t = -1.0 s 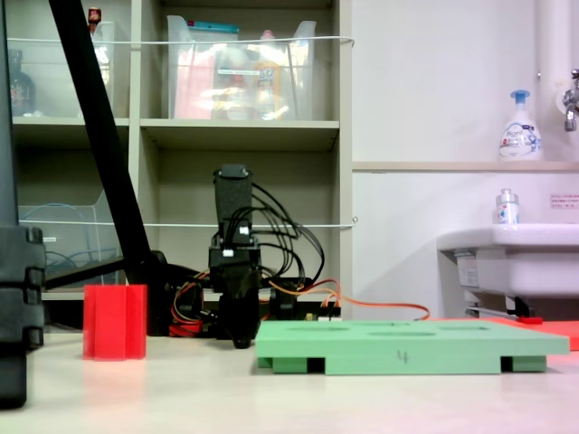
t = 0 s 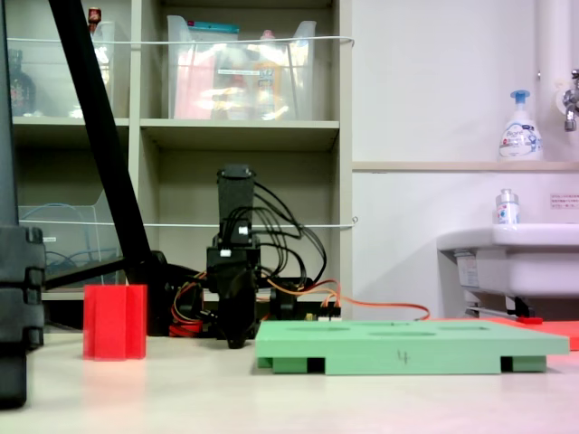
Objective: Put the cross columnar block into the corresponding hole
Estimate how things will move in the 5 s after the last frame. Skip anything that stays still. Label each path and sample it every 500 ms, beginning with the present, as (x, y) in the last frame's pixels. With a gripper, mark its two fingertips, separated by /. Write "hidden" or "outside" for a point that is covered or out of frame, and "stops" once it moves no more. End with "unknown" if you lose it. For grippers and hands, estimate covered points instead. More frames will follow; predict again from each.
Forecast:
red cross-shaped block: (115, 322) (115, 322) (115, 322) (115, 322) (115, 322) (115, 322) (118, 316) (142, 284) (227, 239) (306, 257) (371, 274)
gripper: (241, 389)/(245, 360) (203, 370)/(210, 347) (193, 264)/(200, 250) (180, 255)/(180, 256) (173, 271)/(174, 282) (169, 292)/(171, 306) (170, 304)/(171, 317) (179, 270)/(192, 270) (231, 241)/(282, 232) (293, 251)/(350, 250) (323, 263)/(377, 264)

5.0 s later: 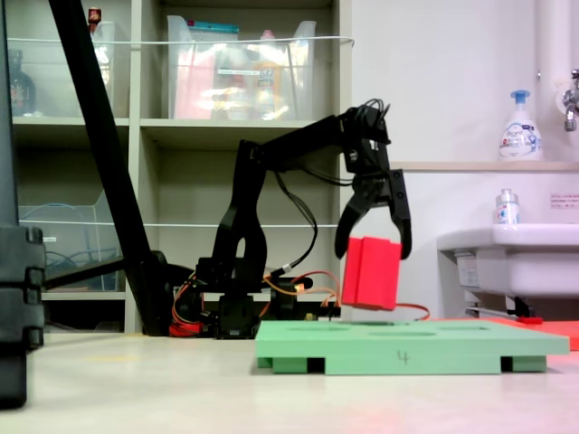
red cross-shaped block: (371, 274) (375, 287) (380, 290) (386, 294) (387, 303) (383, 315) stops
gripper: (323, 263)/(377, 264) (328, 273)/(381, 275) (342, 274)/(395, 276) (343, 279)/(396, 281) (343, 290)/(396, 294) (331, 288)/(399, 294) (306, 225)/(386, 213) (252, 201)/(289, 159) (239, 291)/(256, 253) (242, 385)/(245, 350) (242, 388)/(244, 358)

